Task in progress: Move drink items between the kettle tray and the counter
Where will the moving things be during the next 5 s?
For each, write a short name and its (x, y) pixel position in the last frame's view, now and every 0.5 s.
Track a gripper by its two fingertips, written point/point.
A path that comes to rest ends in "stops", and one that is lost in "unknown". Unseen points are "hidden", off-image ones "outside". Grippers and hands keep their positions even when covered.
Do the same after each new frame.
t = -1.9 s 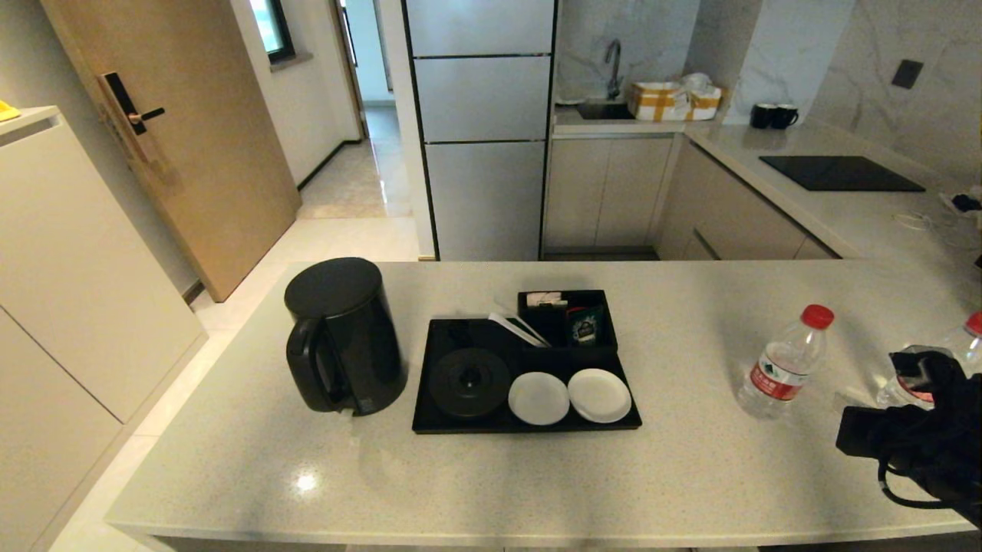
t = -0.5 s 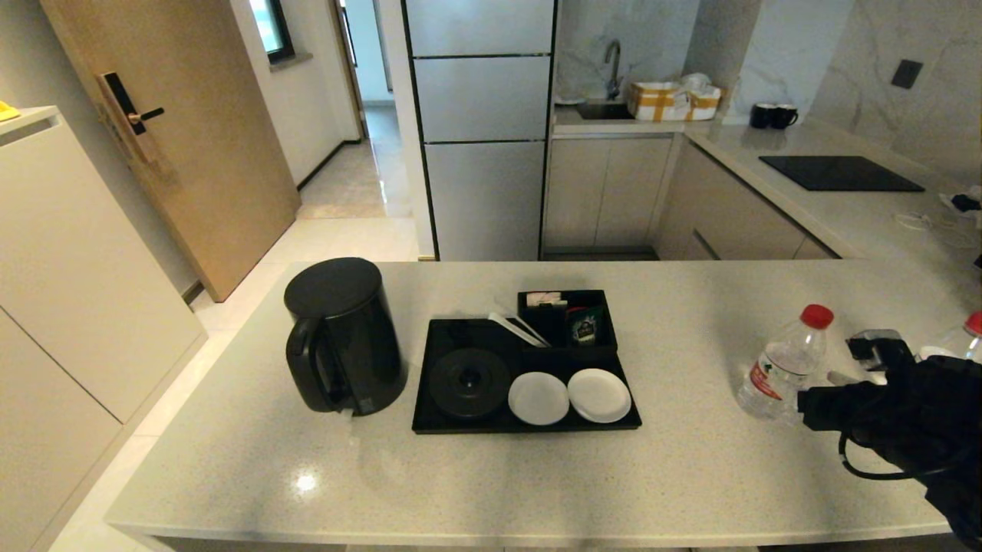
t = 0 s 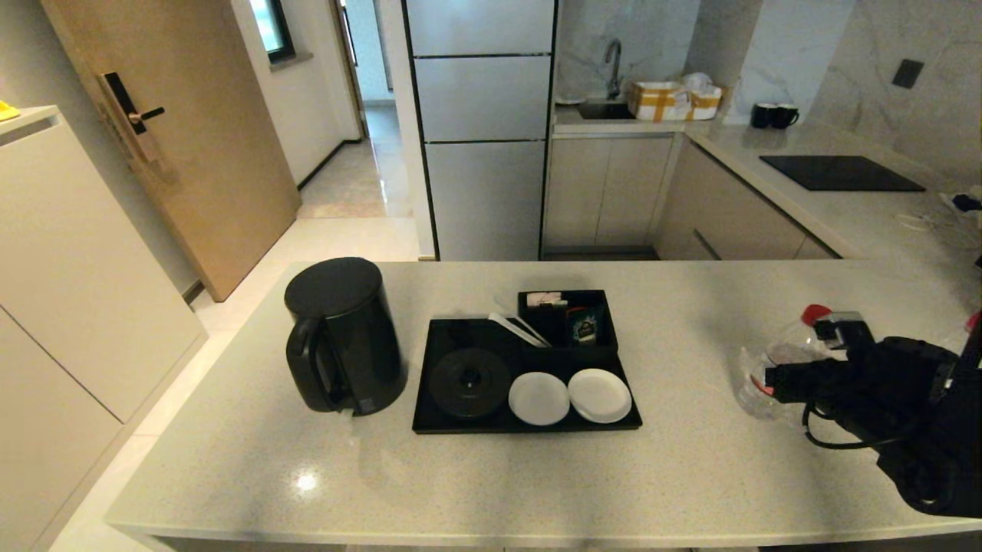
clear water bottle with red cap: (784, 363) (778, 357) (781, 357) (727, 324) (672, 291) (569, 310) (529, 343) (533, 353) stops
robot's right gripper: (739, 352)/(798, 348) (734, 349)/(791, 345) (750, 346)/(781, 345) (752, 321)/(784, 318) (632, 290)/(666, 283) (531, 309)/(563, 299) (499, 342)/(529, 333) (515, 344)/(543, 336) (513, 335)/(541, 328) (514, 331)/(543, 324) (518, 344)/(546, 337)

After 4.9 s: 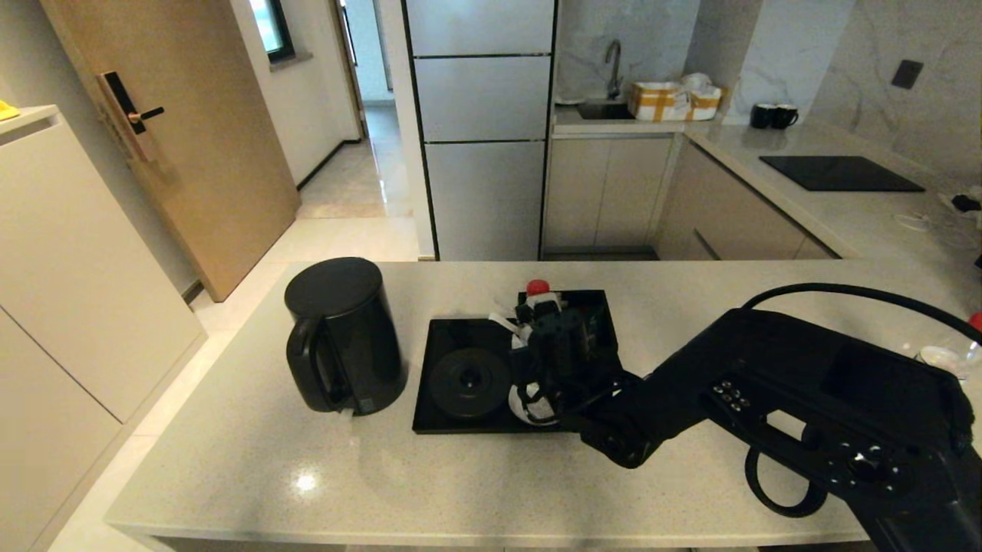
robot's right gripper: (517, 342)/(545, 335) (513, 359)/(550, 348) (508, 366)/(560, 351) (524, 365)/(585, 348) (556, 349)/(618, 331) (767, 279)/(770, 280) outside outside (978, 405)/outside (930, 394)/outside (899, 379)/outside

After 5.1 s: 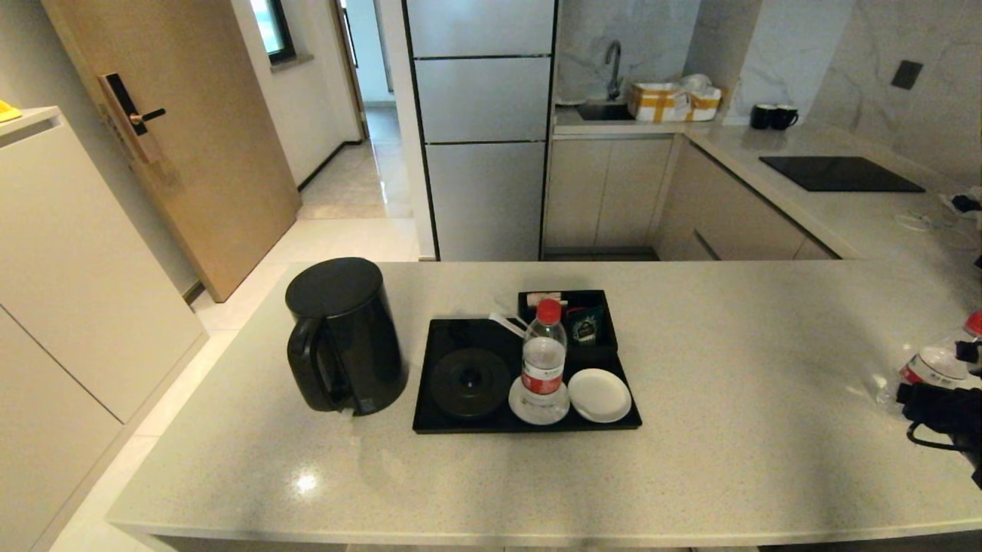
clear water bottle with red cap: (930, 371) (930, 371) (930, 371) (930, 371) (930, 371) (931, 370) (931, 366) (875, 328) (737, 296) (648, 335) (614, 357)
robot's right gripper: (892, 374)/(980, 394) (886, 361)/(974, 380) (882, 355)/(968, 374) (880, 356)/(966, 375) (882, 357)/(968, 376) (895, 360)/(955, 374) (904, 364)/(946, 374) (869, 299)/(911, 307) (676, 304)/(713, 301) (600, 342)/(635, 337) (582, 367)/(614, 362)

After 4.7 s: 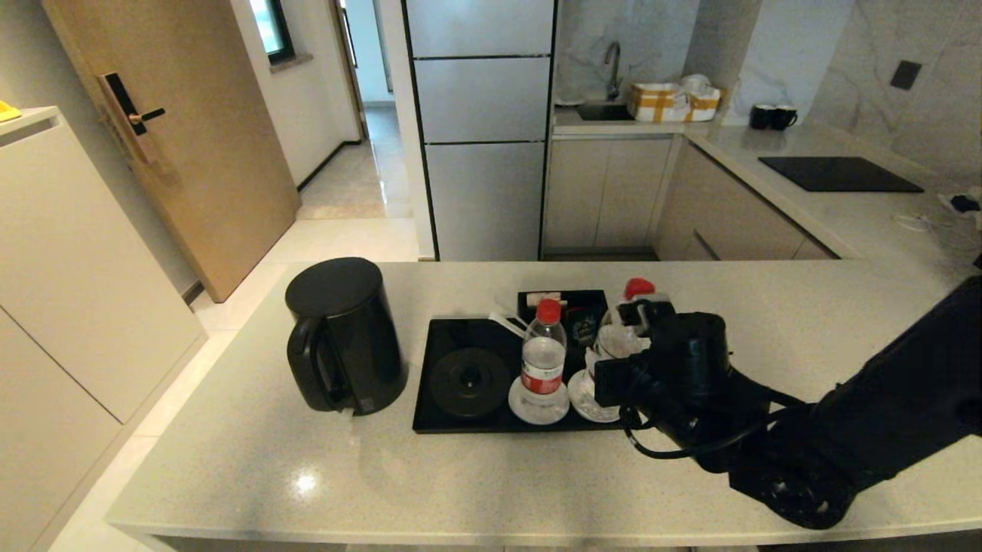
robot's right gripper: (588, 355)/(621, 350) (587, 368)/(618, 364) (589, 354)/(620, 351) (587, 339)/(617, 336) (593, 355)/(623, 352) (583, 374)/(622, 369) (582, 371)/(638, 363) (595, 366)/(660, 358) (658, 334)/(734, 334) (750, 338)/(792, 344) (800, 339)/(803, 339)

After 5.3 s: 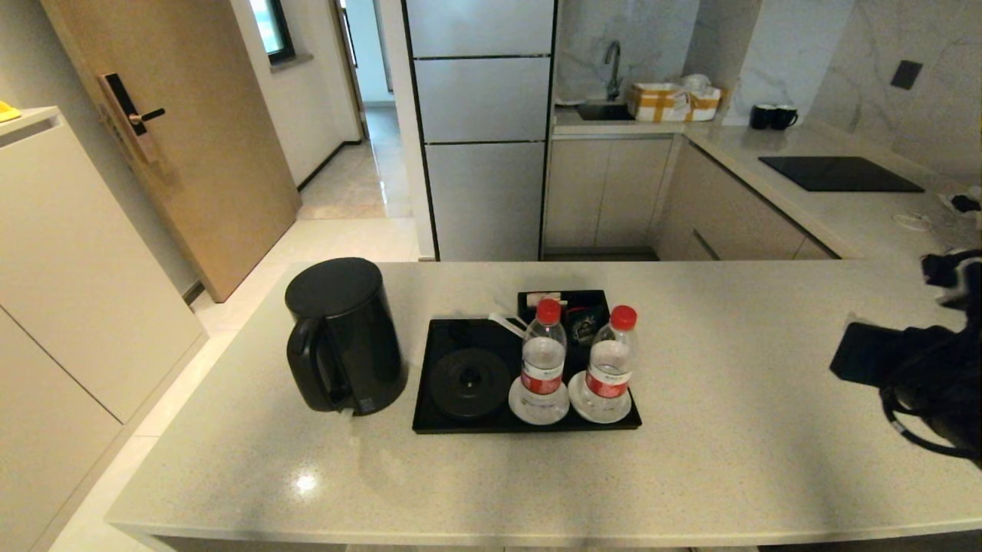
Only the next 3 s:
robot's right gripper: (842, 323)/(845, 323) outside outside outside stops

